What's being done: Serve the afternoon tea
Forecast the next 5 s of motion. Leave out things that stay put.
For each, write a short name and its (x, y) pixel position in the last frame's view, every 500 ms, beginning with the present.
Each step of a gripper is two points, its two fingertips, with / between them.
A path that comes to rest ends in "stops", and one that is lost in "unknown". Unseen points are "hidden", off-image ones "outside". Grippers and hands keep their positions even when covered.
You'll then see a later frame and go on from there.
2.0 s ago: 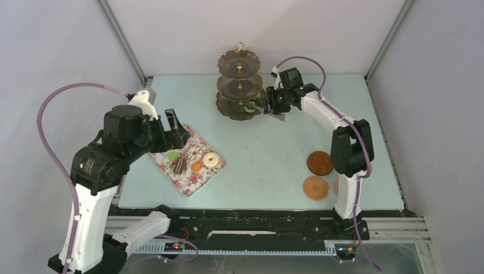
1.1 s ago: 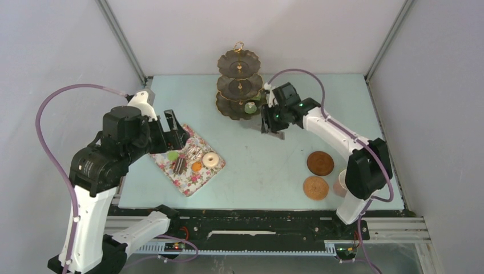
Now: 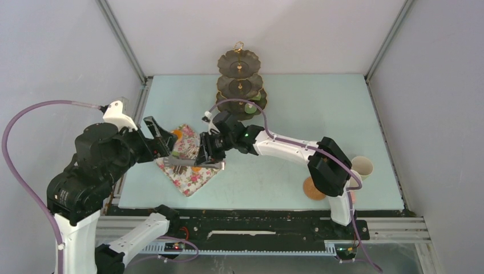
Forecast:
metal tongs: (195, 163) (198, 164) (205, 165) (213, 167) (214, 165) (203, 159) (203, 159) (203, 162) (202, 163) (204, 161) (206, 160)
robot's left gripper: (154, 139)/(177, 134) (157, 137)/(180, 132) (157, 136)/(181, 132) (160, 133)/(183, 130) stops
robot's right gripper: (195, 165)/(200, 165) (199, 165)/(204, 166) (210, 171)/(215, 171) (217, 171)/(222, 170) (216, 168)/(222, 167) (205, 161)/(211, 160) (205, 162)/(211, 163) (206, 165)/(212, 166) (203, 165)/(209, 166) (204, 163)/(206, 163) (209, 163)/(211, 163)

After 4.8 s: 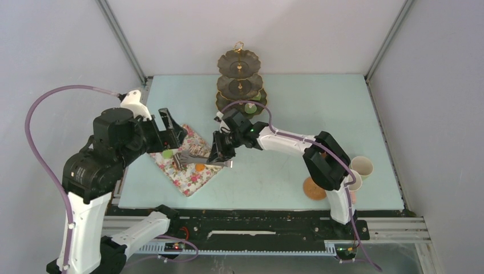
metal tongs: (205, 160) (209, 160) (212, 165) (213, 166) (209, 163) (208, 165) (209, 170) (209, 173) (208, 174) (207, 174) (206, 178)
robot's right gripper: (208, 163)/(210, 164) (212, 164)/(213, 164) (214, 167)/(219, 167) (216, 169)/(222, 168) (211, 166)/(217, 163) (210, 170)/(216, 165) (210, 177)/(216, 171) (212, 175)/(218, 169) (211, 178)/(217, 172) (209, 179)/(215, 173) (211, 183)/(216, 178)

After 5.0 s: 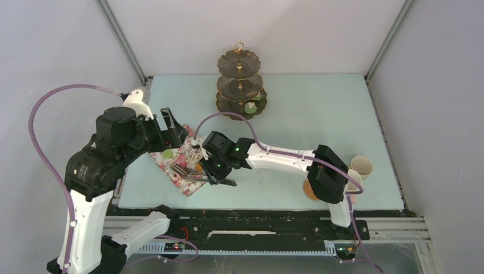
metal tongs: (206, 178) (211, 169) (227, 151) (258, 132) (264, 124) (261, 123) (260, 121) (260, 124) (261, 124) (265, 136) (277, 151)
chocolate cake slice: (178, 170) (183, 162) (197, 143) (232, 119) (241, 110) (239, 110) stops
robot's left gripper: (165, 133)/(188, 130) (166, 132)/(189, 129) (166, 132)/(189, 128) (166, 132)/(189, 128) (166, 131)/(190, 128) (166, 131)/(190, 128) (166, 131)/(190, 128) (167, 131)/(190, 128) (169, 130)/(192, 127) (171, 130)/(194, 126) (198, 138)/(215, 128)
robot's right gripper: (211, 182)/(216, 178) (213, 176)/(216, 173) (227, 155)/(230, 155) (263, 136)/(265, 138) (268, 125)/(269, 127) (262, 125)/(263, 128) (260, 121)/(261, 124) (262, 123)/(263, 127) (263, 124)/(265, 128) (265, 134)/(268, 137) (276, 158)/(281, 158)

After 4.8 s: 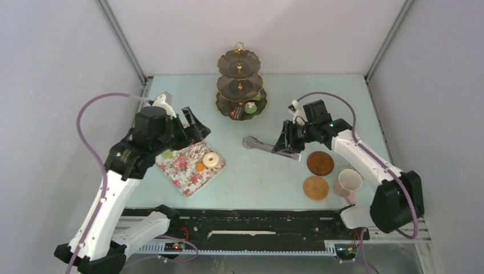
metal tongs: (271, 148) (290, 156) (301, 161) (307, 163) (310, 164) (311, 165) (312, 167) (312, 169) (306, 166) (270, 158) (232, 151)
three-tier cake stand: (240, 86) (240, 86) (240, 86) (240, 86) (241, 86) (245, 87) (252, 87) (257, 89) stops
green cream-topped cake: (250, 107) (250, 107) (250, 107) (250, 107) (251, 107) (256, 107) (263, 104) (268, 102) hidden hidden hidden
chocolate cake slice: (237, 113) (237, 113) (237, 113) (237, 113) (238, 113) (243, 114) (257, 114) (269, 113) (271, 113) hidden hidden
robot's left gripper: (190, 137)/(209, 129) (204, 128)/(215, 116) (206, 106)/(213, 95) (211, 101)/(216, 92) (216, 99)/(219, 92) (225, 109)/(227, 103) (242, 123)/(244, 118) (266, 128)/(268, 122) (252, 140)/(257, 130) (206, 139)/(213, 128) (160, 126)/(178, 119)
robot's right gripper: (272, 151)/(276, 152) (289, 164)/(293, 164) (302, 165)/(307, 166) (307, 167)/(312, 168) (309, 167)/(314, 169) (310, 168)/(315, 170) (311, 170)/(317, 172) (312, 174)/(318, 175) (307, 171)/(312, 172) (277, 163)/(281, 163) (230, 150)/(235, 150)

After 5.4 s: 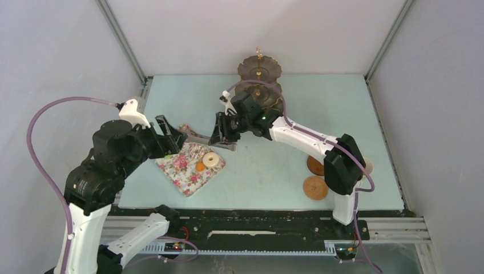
metal tongs: (208, 142) (200, 139) (197, 140) (196, 140) (198, 141) (219, 140) (245, 131) (254, 120) (261, 110) (259, 108) (256, 107)
pink-iced orange donut: hidden (175, 136) (175, 136) (175, 136) (177, 137) (194, 132) (218, 120) (236, 108) (250, 98) stops
robot's left gripper: (167, 136)/(187, 133) (156, 130)/(178, 127) (156, 132)/(181, 133) (154, 132)/(180, 133) (154, 132)/(179, 133) (155, 126)/(181, 126) (173, 117)/(197, 115) (176, 110)/(201, 109) (175, 113)/(199, 113) stops
robot's right gripper: (210, 143)/(215, 144) (202, 141)/(207, 144) (199, 141)/(205, 145) (197, 141)/(202, 145) (196, 141)/(199, 144) (222, 139)/(225, 138) (267, 137)/(271, 133) (279, 126)/(283, 122) (276, 116)/(280, 112) (273, 112)/(276, 108) (271, 113)/(275, 108)

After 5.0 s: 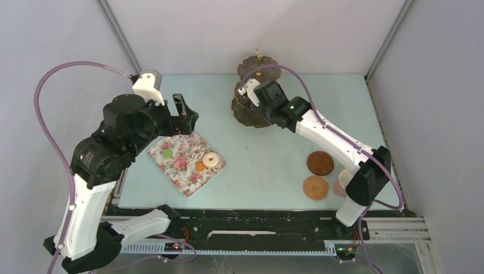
metal tongs: (256, 107) (256, 108) (258, 110) (255, 122) (240, 144) (225, 166) hidden hidden hidden hidden hidden
robot's left gripper: (171, 113)/(197, 113) (172, 113)/(199, 113) (173, 113)/(199, 114) (174, 113)/(200, 114) (175, 113)/(201, 113) (162, 112)/(188, 110) (141, 116)/(168, 111) (147, 115)/(174, 110) stops
robot's right gripper: (271, 113)/(275, 108) (268, 116)/(274, 109) (267, 115)/(274, 108) (262, 124)/(268, 117) (234, 147)/(240, 142) (231, 172)/(235, 165) (233, 174)/(235, 165) (231, 176)/(233, 167) (233, 176)/(235, 167) (232, 173)/(233, 165) (231, 170)/(232, 167)

